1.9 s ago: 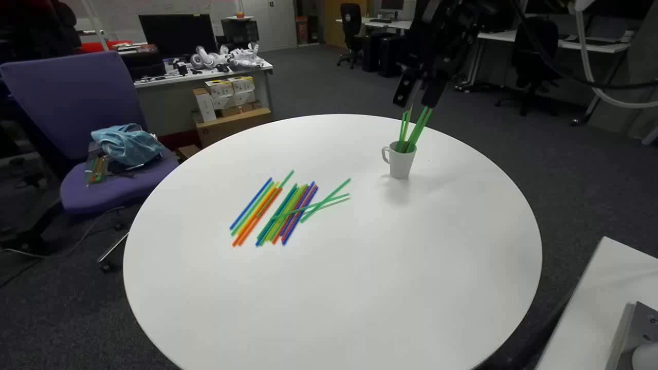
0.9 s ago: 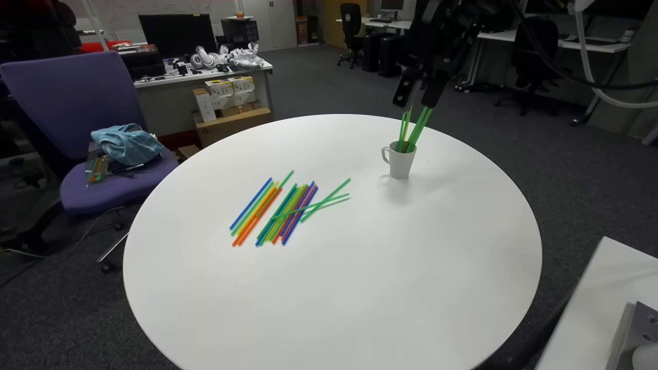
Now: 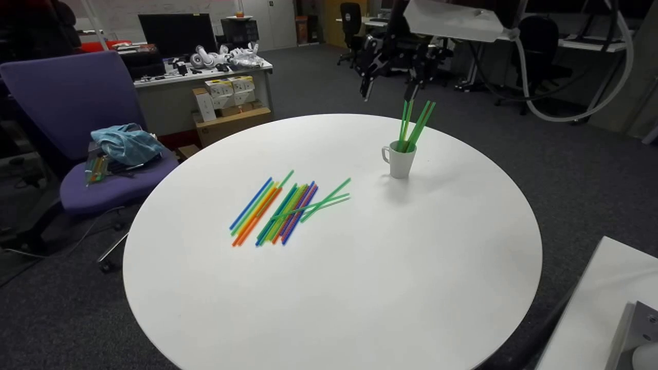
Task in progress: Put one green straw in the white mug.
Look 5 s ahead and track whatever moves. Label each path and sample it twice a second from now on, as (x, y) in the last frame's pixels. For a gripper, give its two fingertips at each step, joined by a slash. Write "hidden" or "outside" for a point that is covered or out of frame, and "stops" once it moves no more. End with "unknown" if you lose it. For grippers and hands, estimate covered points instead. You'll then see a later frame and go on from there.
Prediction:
gripper: (405, 100)/(366, 99) (400, 88)/(360, 83) (399, 89)/(359, 84) (400, 121)/(363, 112) (367, 151)/(337, 138) (345, 167)/(318, 154) (337, 177)/(312, 164) (343, 183)/(319, 170) (342, 201)/(322, 187) (338, 206)/(322, 194) (330, 203)/(325, 199)

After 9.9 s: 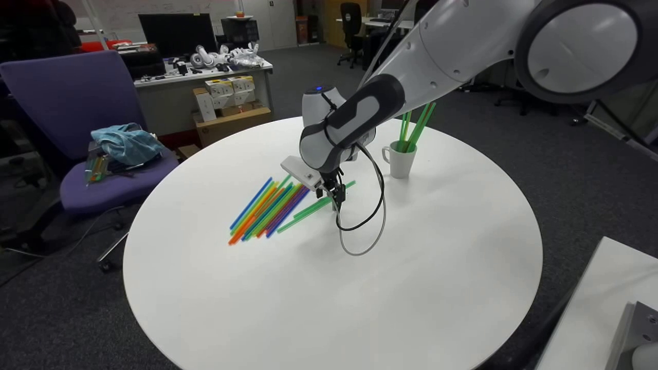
green straw: (313, 213) (315, 214) (316, 216) (317, 217) (317, 217) (317, 217) (317, 217) (317, 216) (318, 216) (325, 203) (334, 180)
gripper: (336, 209)/(320, 197) (332, 206)/(325, 201) (330, 205)/(327, 203) (340, 204)/(327, 194) (346, 200)/(329, 187) (355, 200)/(335, 188) (364, 209)/(344, 197) (366, 210)/(345, 198) (362, 208)/(350, 202) (356, 205)/(356, 205) (361, 189)/(360, 189)

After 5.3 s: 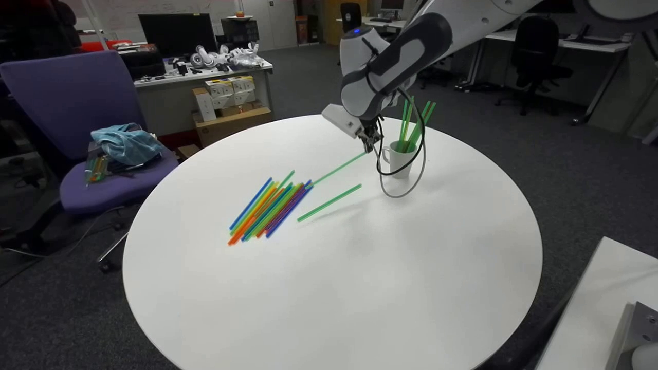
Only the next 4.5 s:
green straw: (339, 168) (362, 147) (385, 127) (401, 116) (399, 131) (394, 143) stops
gripper: (368, 151)/(368, 151) (388, 89)/(388, 89) (406, 67)/(405, 67) (420, 61)/(419, 61) (416, 51)/(416, 51) (409, 56)/(409, 56) (406, 54)/(406, 54) (396, 71)/(396, 71) (396, 82)/(389, 82) (386, 99)/(366, 98)

